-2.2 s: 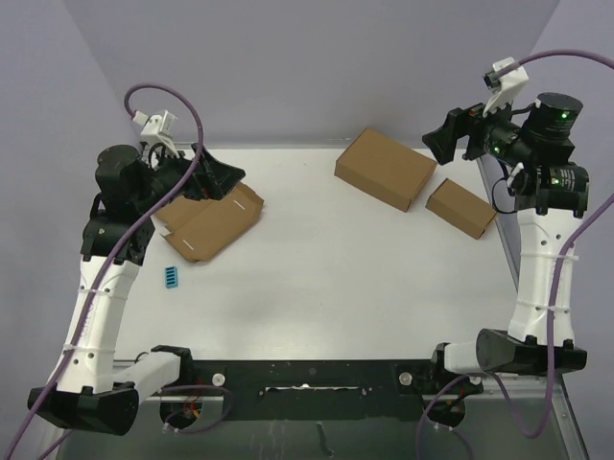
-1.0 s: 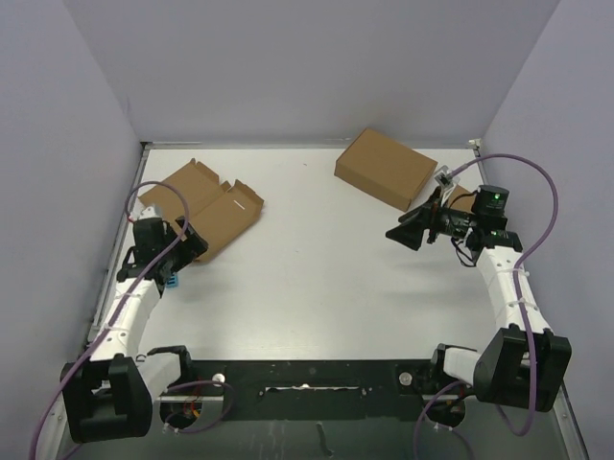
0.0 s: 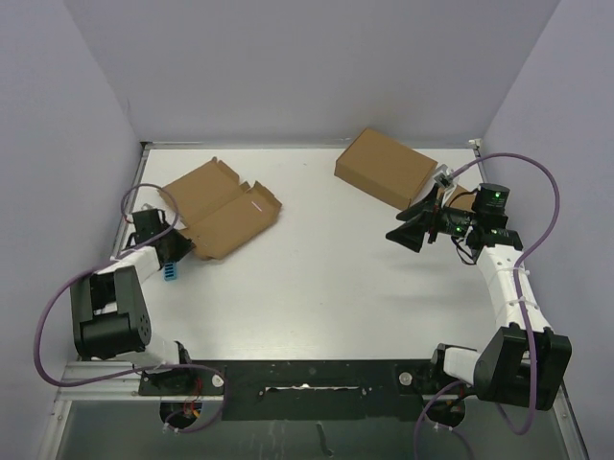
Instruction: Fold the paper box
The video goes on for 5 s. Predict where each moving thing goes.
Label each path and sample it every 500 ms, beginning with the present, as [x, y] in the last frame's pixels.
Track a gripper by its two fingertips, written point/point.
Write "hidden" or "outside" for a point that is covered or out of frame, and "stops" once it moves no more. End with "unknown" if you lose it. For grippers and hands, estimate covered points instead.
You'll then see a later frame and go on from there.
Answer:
unfolded brown cardboard box: [221, 208] [295, 239] [332, 258] [337, 253] stops
robot's left gripper: [192, 246]/[193, 244] [257, 252]/[259, 252] [286, 245]/[287, 246] [271, 226]/[288, 231] [253, 273]/[266, 267] [265, 216]/[284, 218] [266, 212]/[280, 210] [266, 225]/[282, 225] [285, 206]/[299, 208] [289, 202]/[304, 204] [293, 199]/[309, 201]
robot's right gripper: [387, 234]/[397, 215] [387, 235]/[397, 216] [387, 236]/[397, 217] [386, 236]/[396, 218] [382, 237]/[392, 219] [385, 234]/[397, 228] [399, 230]/[412, 224] [407, 229]/[420, 223] [410, 230]/[423, 225] [406, 229]/[419, 223] [406, 228]/[419, 222]

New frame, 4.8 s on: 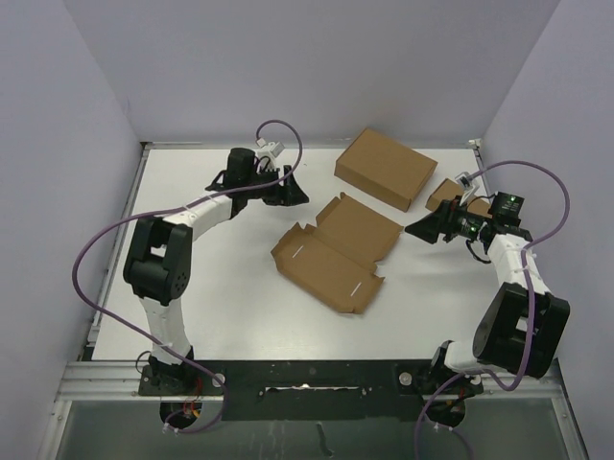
robot's left gripper: [293, 198]/[308, 199] [293, 199]/[308, 201] [295, 187]/[311, 191] [314, 203]/[328, 208] [322, 208]/[332, 210] [326, 213]/[333, 215] [329, 220]/[330, 221] [325, 220]/[326, 220] [321, 214]/[322, 215] [322, 208]/[323, 209] [327, 208]/[328, 210]
robot's right gripper: [406, 228]/[419, 222] [405, 228]/[419, 223] [406, 228]/[420, 222] [405, 228]/[420, 223] [404, 228]/[419, 223] [404, 228]/[420, 223] [404, 228]/[419, 223] [404, 228]/[419, 223] [401, 229]/[417, 223] [396, 231]/[411, 225] [390, 232]/[402, 226]

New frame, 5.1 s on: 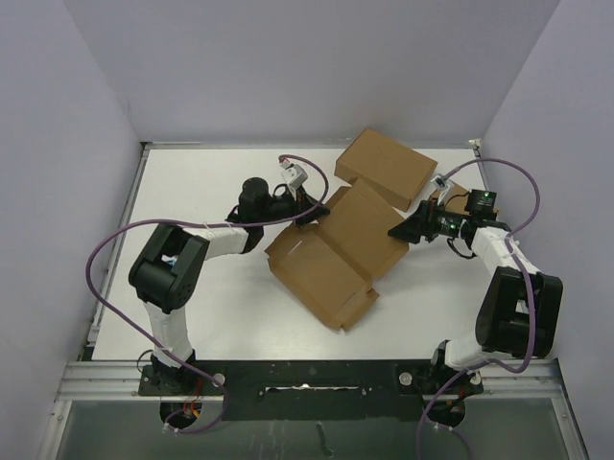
robot's left gripper: [329, 208]/[329, 210] [330, 209]/[331, 210] [329, 207]/[330, 208] [326, 201]/[332, 209] [310, 165]/[332, 160] [320, 144]/[346, 128] [330, 169]/[364, 163] [260, 232]/[285, 239] [246, 238]/[252, 237] [251, 247]/[257, 244] [253, 253]/[255, 252]
robot's right gripper: [389, 232]/[399, 228] [387, 230]/[394, 227] [387, 232]/[391, 231] [388, 233]/[389, 232] [389, 231]/[390, 231] [389, 231]/[389, 231] [389, 232]/[389, 231] [390, 229]/[391, 228] [391, 226]/[392, 226] [386, 225]/[386, 224] [381, 227]/[382, 226]

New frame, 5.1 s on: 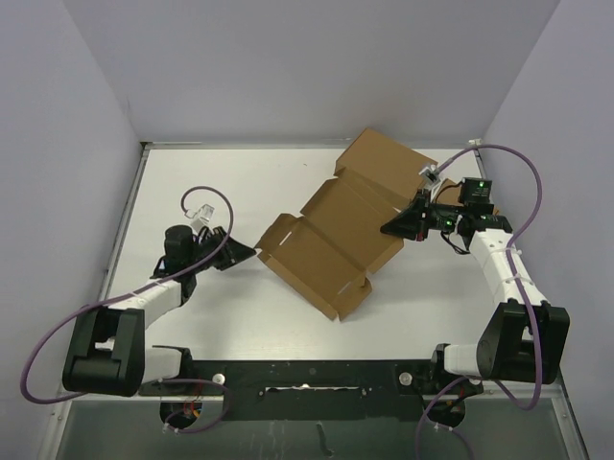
unfolded brown cardboard box: [334, 242] [333, 242] [357, 194] stops
robot's left gripper: [253, 251]/[255, 250] [253, 261]/[258, 259] [246, 237]/[252, 240] [240, 200]/[244, 202] [262, 194]/[265, 197] [270, 202]/[272, 205] [260, 200]/[263, 203] [266, 200]/[269, 203] [269, 200]/[271, 203] [277, 205]/[278, 210] [279, 209]/[280, 213]
robot's right gripper: [381, 227]/[382, 226] [381, 227]/[381, 226] [416, 188]/[417, 187] [418, 187]/[419, 185] [413, 190]/[414, 188] stops

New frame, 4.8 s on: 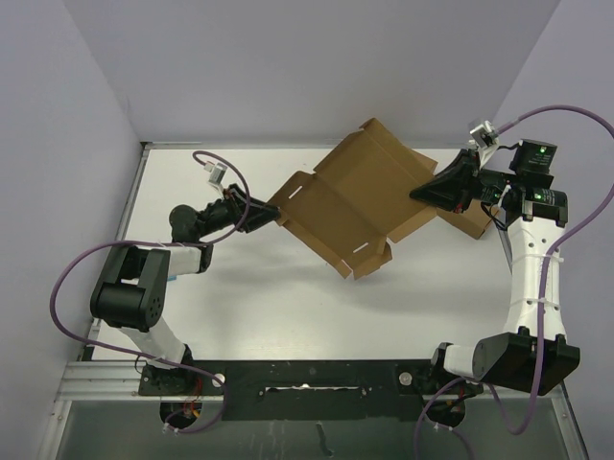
unfolded brown cardboard box: [353, 196] [353, 196] [352, 196] [352, 202] [351, 212] [350, 231] [345, 236] [339, 240] stops
robot's left gripper: [278, 208]/[280, 212] [280, 209]/[280, 211] [282, 209]/[282, 211] [284, 210]/[284, 211] [229, 215]/[238, 218] [227, 178]/[234, 189] [270, 182]/[271, 194] [283, 198]/[281, 209] [292, 214]/[289, 224] [292, 221]/[289, 231] [292, 220]/[288, 232]
robot's right gripper: [410, 192]/[410, 190] [410, 192]/[410, 190] [409, 192]/[410, 190] [409, 192]/[409, 191] [403, 205]/[404, 203] [395, 225]/[395, 223] [388, 229]/[388, 226] [384, 228]/[384, 225] stops

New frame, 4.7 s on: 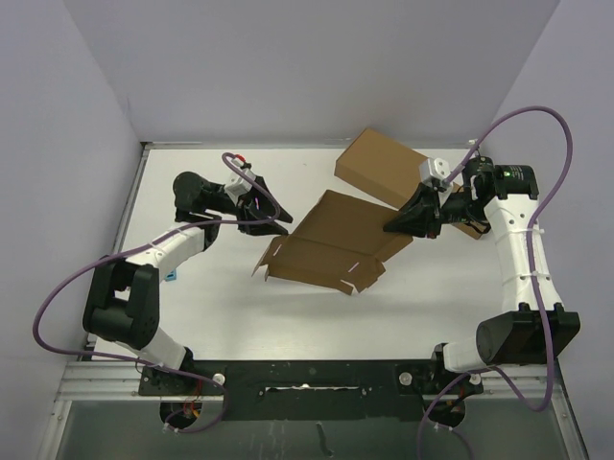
unfolded brown cardboard box: [338, 241] [338, 241] [339, 239] [339, 238] [340, 238] [339, 239] [342, 237] [345, 237] [344, 241] [349, 229] [357, 206]
robot's left gripper: [292, 220]/[288, 231] [292, 219]/[287, 232] [295, 221]/[289, 235] [297, 226]/[293, 236] [300, 228]/[296, 237] [301, 230]/[300, 232] [304, 214]/[298, 231] [248, 193]/[256, 207] [248, 224]/[260, 228] [257, 239]/[267, 238] [310, 242]/[322, 238]
robot's right gripper: [384, 227]/[383, 224] [384, 226]/[384, 223] [384, 225]/[384, 222] [384, 225]/[384, 222] [384, 225]/[384, 222] [386, 224]/[385, 221] [389, 220]/[389, 217] [388, 228]/[388, 226] [386, 216]/[387, 215] [384, 222]/[384, 221] [392, 202]/[393, 202]

